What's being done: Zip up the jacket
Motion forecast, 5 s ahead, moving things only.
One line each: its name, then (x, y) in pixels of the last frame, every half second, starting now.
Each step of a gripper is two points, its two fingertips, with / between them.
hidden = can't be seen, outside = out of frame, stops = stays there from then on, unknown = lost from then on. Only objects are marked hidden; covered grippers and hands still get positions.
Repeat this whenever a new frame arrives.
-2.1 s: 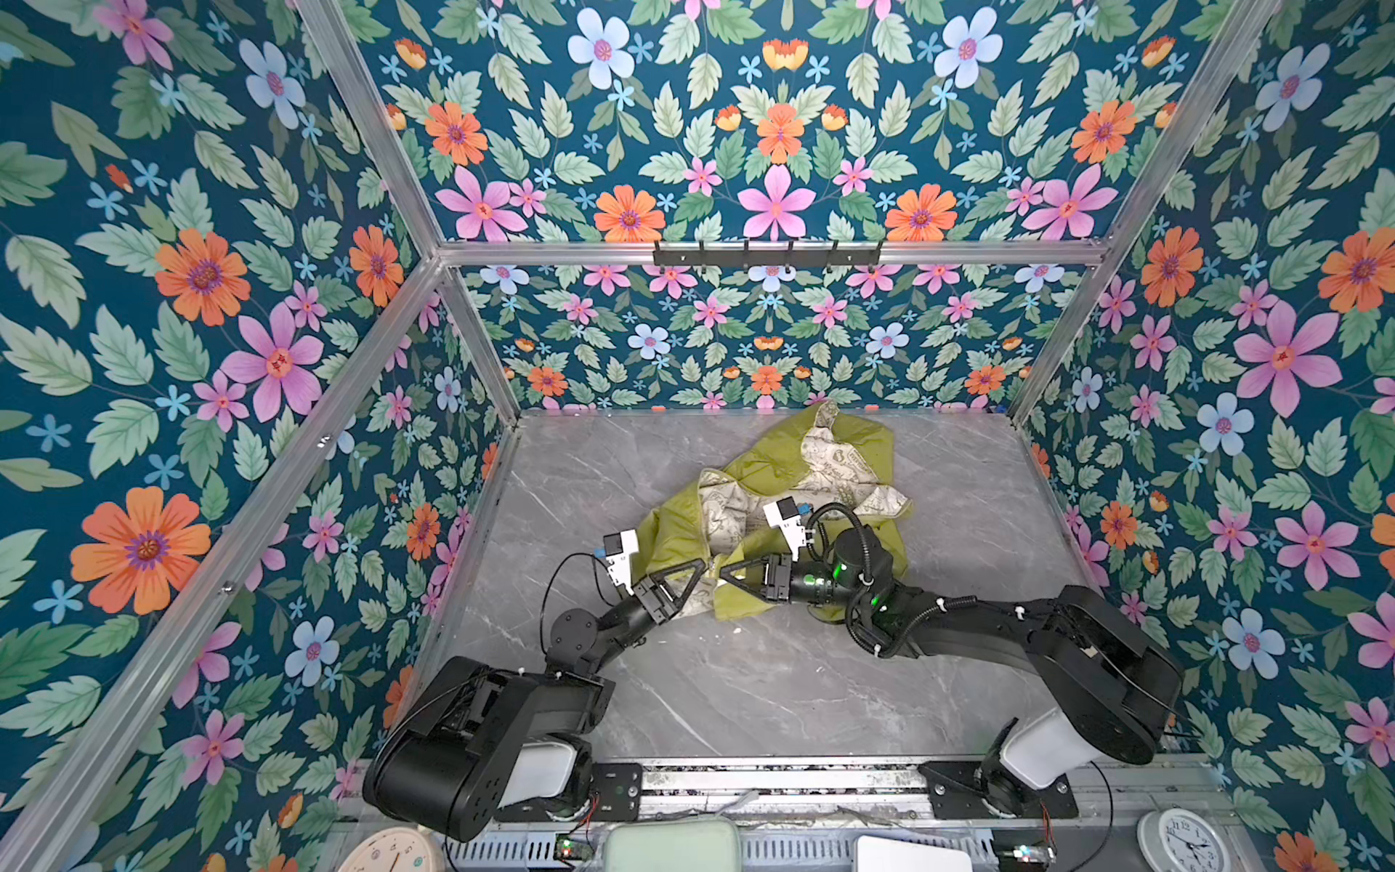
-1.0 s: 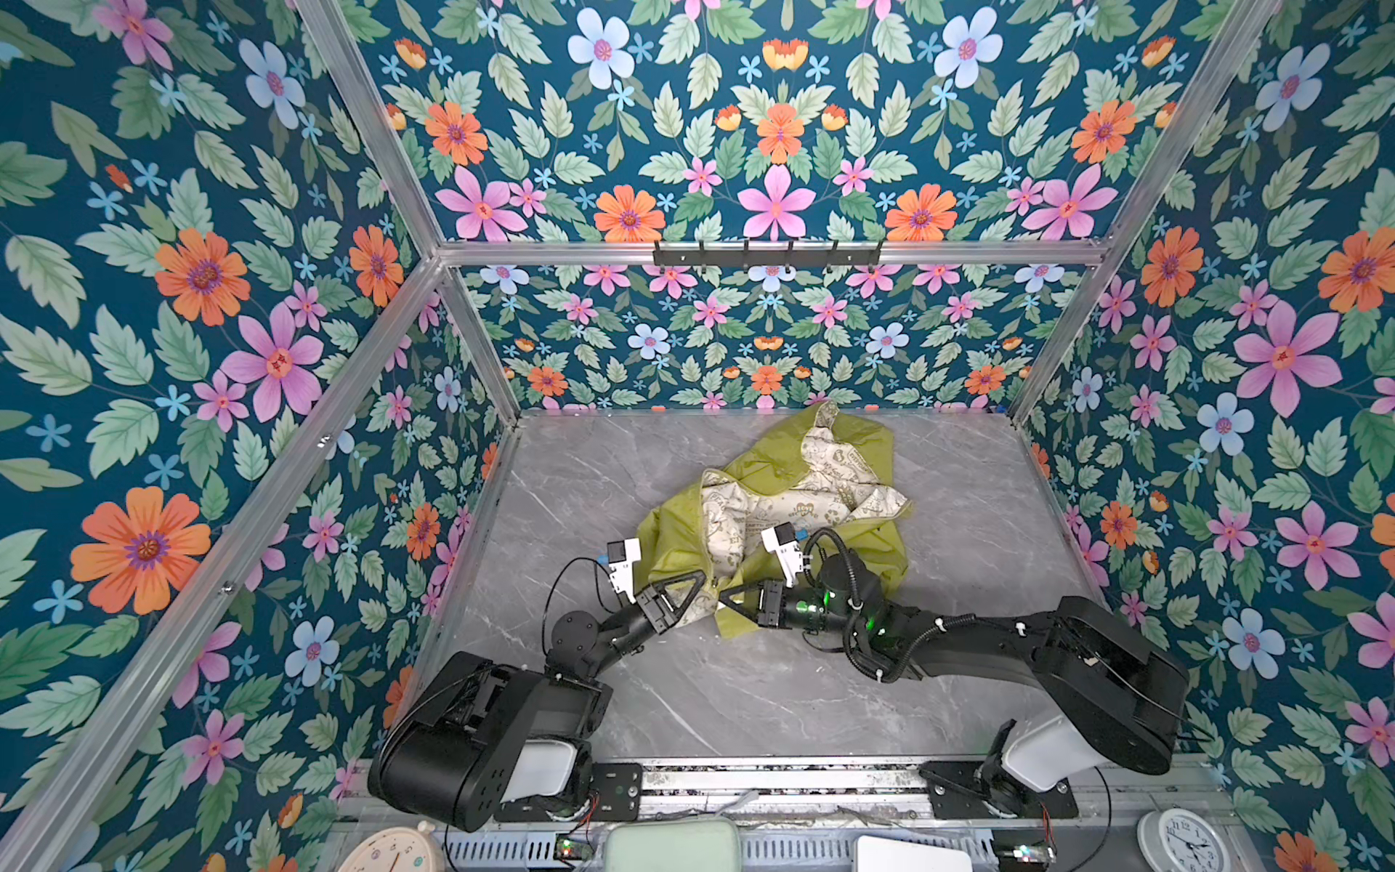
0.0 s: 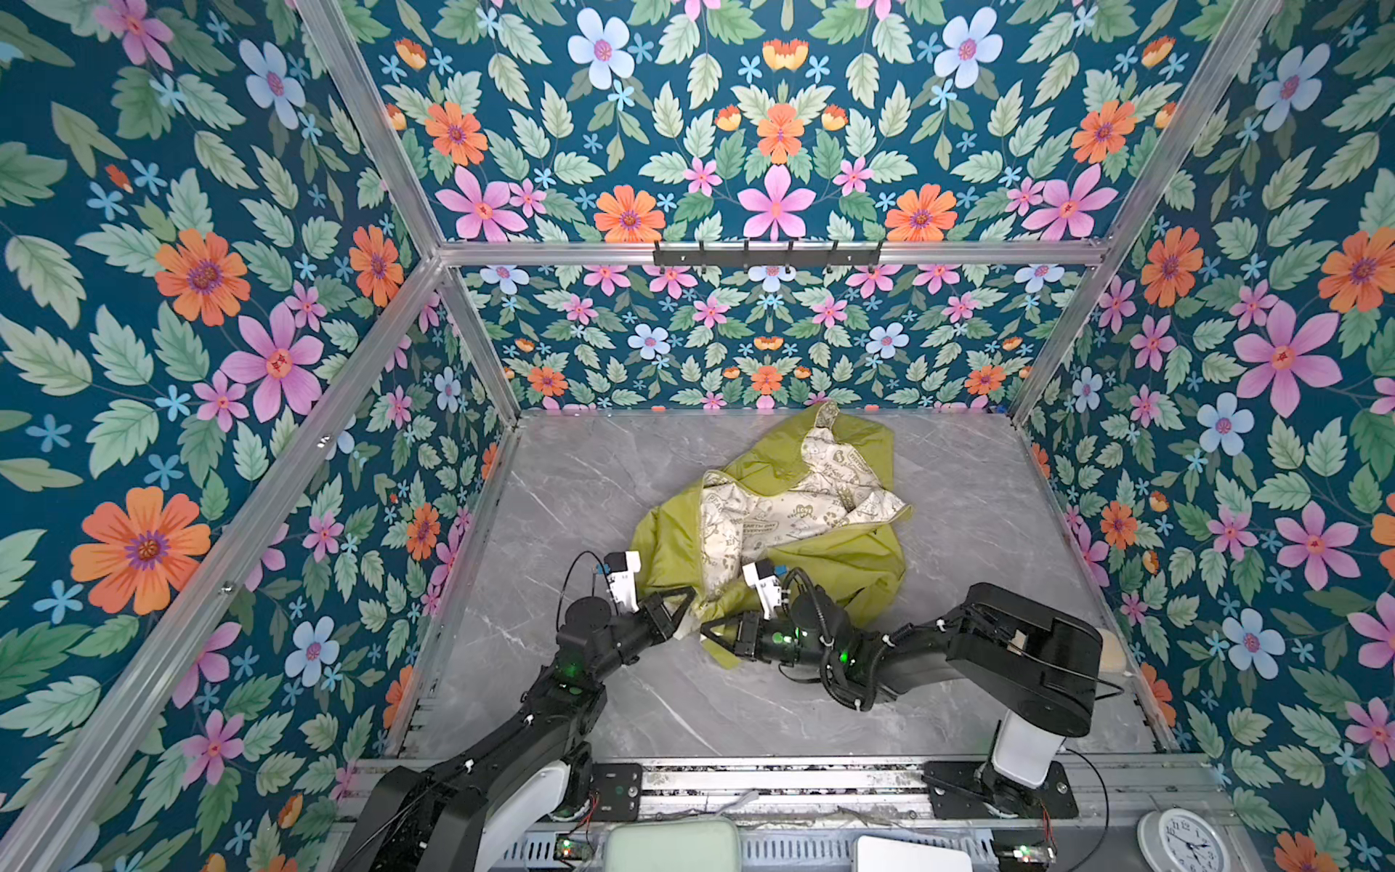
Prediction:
robot's right gripper: (703, 632)/(703, 632) (715, 638)/(728, 637) (704, 583)/(720, 579) (700, 604)/(717, 595) (704, 615)/(706, 614) (700, 609)/(700, 609) (702, 610)/(703, 610) (701, 612)/(701, 611) (701, 614)/(701, 614) (700, 617)/(700, 617) (716, 609)/(723, 606)

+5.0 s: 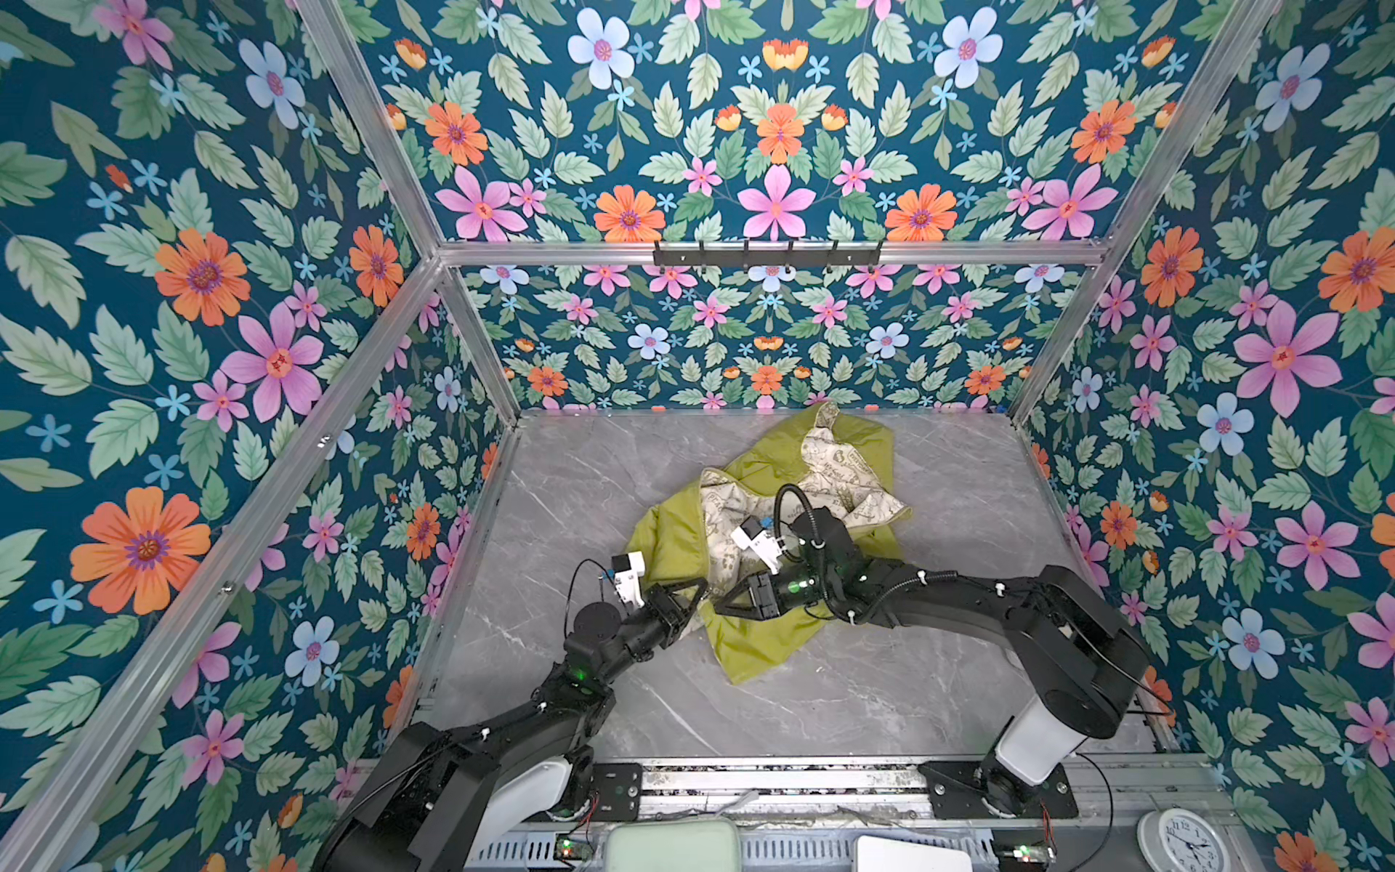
robot's left gripper: (705, 584)/(705, 582) (718, 581)/(718, 580) (721, 573)/(721, 572) (721, 571)/(721, 570) (721, 573)/(721, 572) (721, 576)/(720, 574) (720, 577)/(719, 574) (719, 579)/(719, 579) (706, 600)/(706, 600) (693, 615)/(693, 615) (671, 593)/(671, 593)
robot's right gripper: (716, 609)/(722, 606) (718, 583)/(724, 582) (726, 579)/(728, 579) (724, 575)/(725, 575) (727, 579)/(727, 579) (728, 578)/(728, 578) (731, 575)/(731, 575) (735, 570)/(736, 570) (738, 572)/(738, 572) (759, 559)/(759, 559) (807, 527)/(808, 527)

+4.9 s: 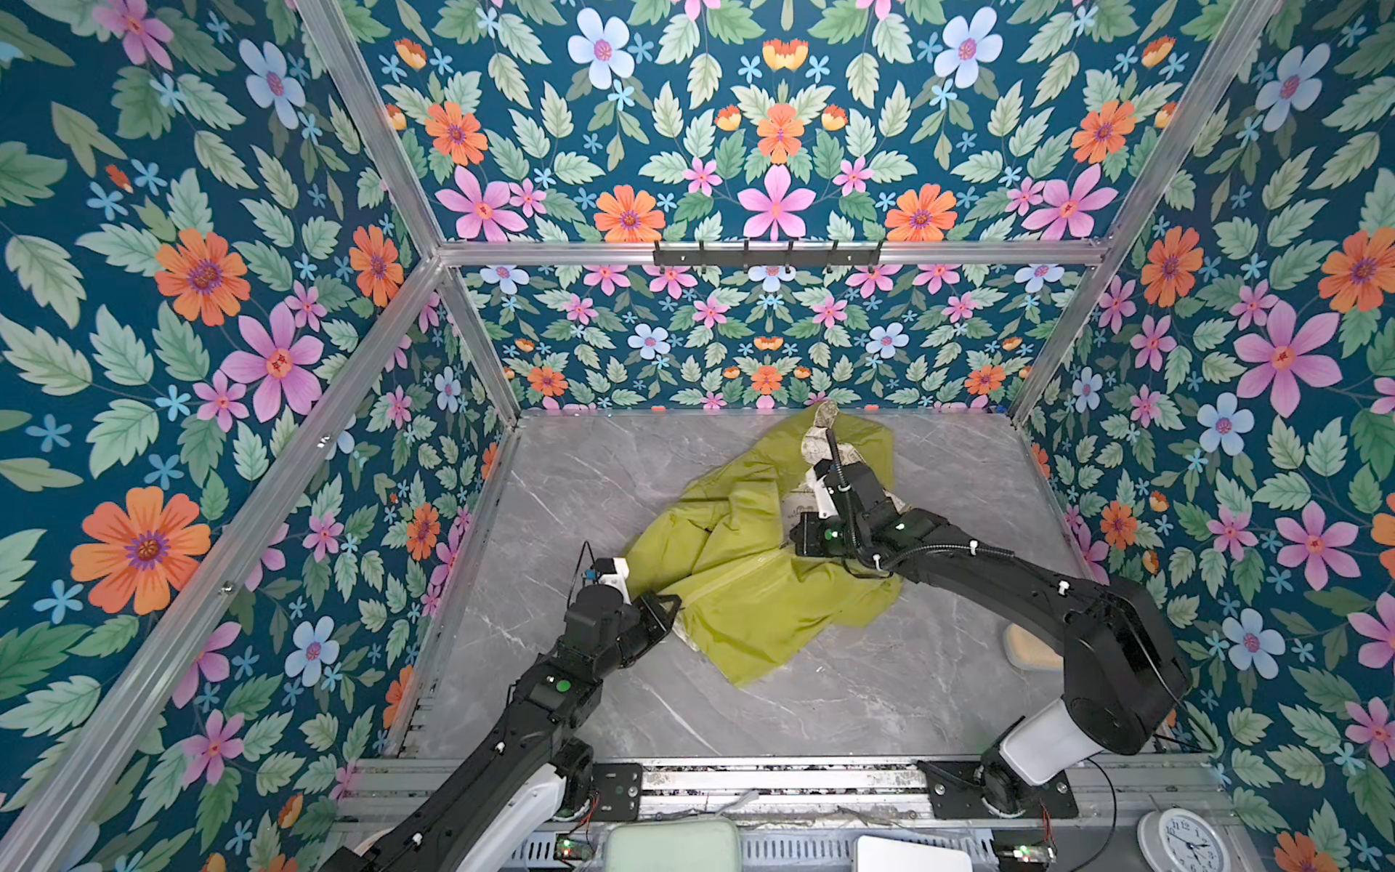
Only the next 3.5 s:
robot's left gripper: (679, 600)/(679, 600) (625, 539)/(625, 539) (584, 456)/(584, 456) (555, 468)/(587, 442) (501, 568)/(552, 534) (525, 564)/(577, 546) (550, 528)/(602, 521) (548, 526)/(601, 519)
robot's right gripper: (792, 534)/(792, 534) (877, 493)/(877, 493) (940, 481)/(940, 481) (937, 490)/(960, 502) (971, 543)/(1027, 568) (943, 559)/(997, 570) (932, 535)/(983, 542) (930, 535)/(982, 541)

